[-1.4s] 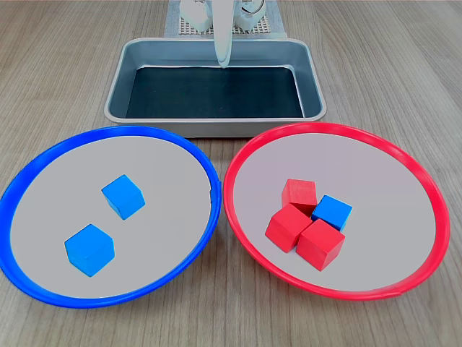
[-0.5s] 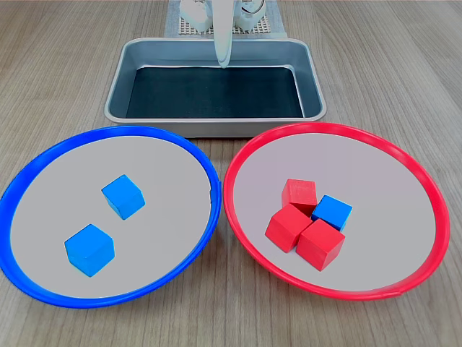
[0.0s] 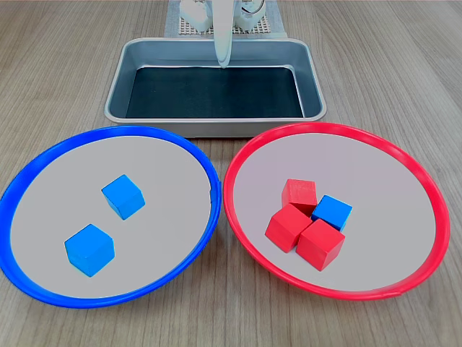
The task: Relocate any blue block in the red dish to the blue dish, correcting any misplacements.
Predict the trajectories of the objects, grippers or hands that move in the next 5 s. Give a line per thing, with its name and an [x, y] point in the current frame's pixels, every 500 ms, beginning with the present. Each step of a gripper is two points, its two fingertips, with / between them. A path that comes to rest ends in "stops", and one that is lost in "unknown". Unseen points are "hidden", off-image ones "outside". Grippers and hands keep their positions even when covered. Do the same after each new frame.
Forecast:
white robot gripper: [223, 61]/[224, 67] outside outside [261, 59]/[271, 54] [300, 124]/[312, 122] [342, 178]/[345, 172] [319, 187]/[325, 176] [295, 196]/[304, 179] [300, 207]/[312, 179] [324, 219]/[335, 181] [336, 223]/[345, 183]

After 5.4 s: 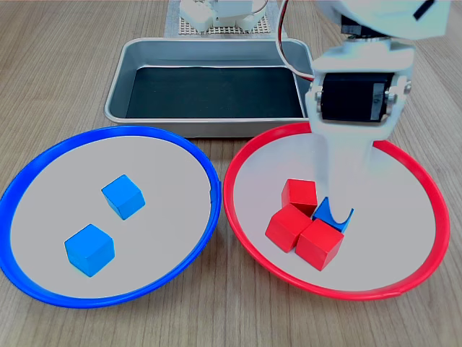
blue cube: [333, 217] [334, 218] [333, 220] [329, 226] [330, 223] [330, 220] [331, 219] [315, 194] [286, 154] [244, 127] [149, 147]
red cube: [320, 244] [316, 246] [313, 250] [313, 257] [316, 254] [313, 255] stops
red cube: [288, 228] [287, 225] [286, 222] stops
white robot gripper: [340, 222]/[348, 184] [332, 225]/[342, 186] [322, 229]/[334, 191] [306, 237]/[324, 200] [325, 238]/[337, 199] [327, 237]/[338, 198] [318, 235]/[331, 197] [297, 211]/[312, 176] [264, 173]/[282, 142] [219, 146]/[241, 119] [123, 162]/[159, 133]

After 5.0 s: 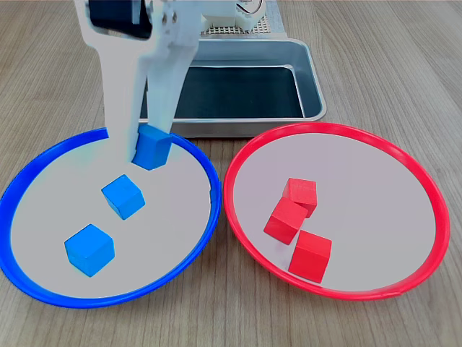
blue cube: [149, 147] [126, 181] [159, 186] [164, 186] [142, 210] [128, 225] stops
white robot gripper: [123, 162]/[159, 133] [94, 196]/[140, 163] [130, 202]/[168, 168] [136, 200]/[173, 166] [212, 123]/[226, 108] [250, 72]/[251, 72] [233, 64]/[235, 70] [226, 67]/[227, 72] [228, 63]/[229, 68] stops

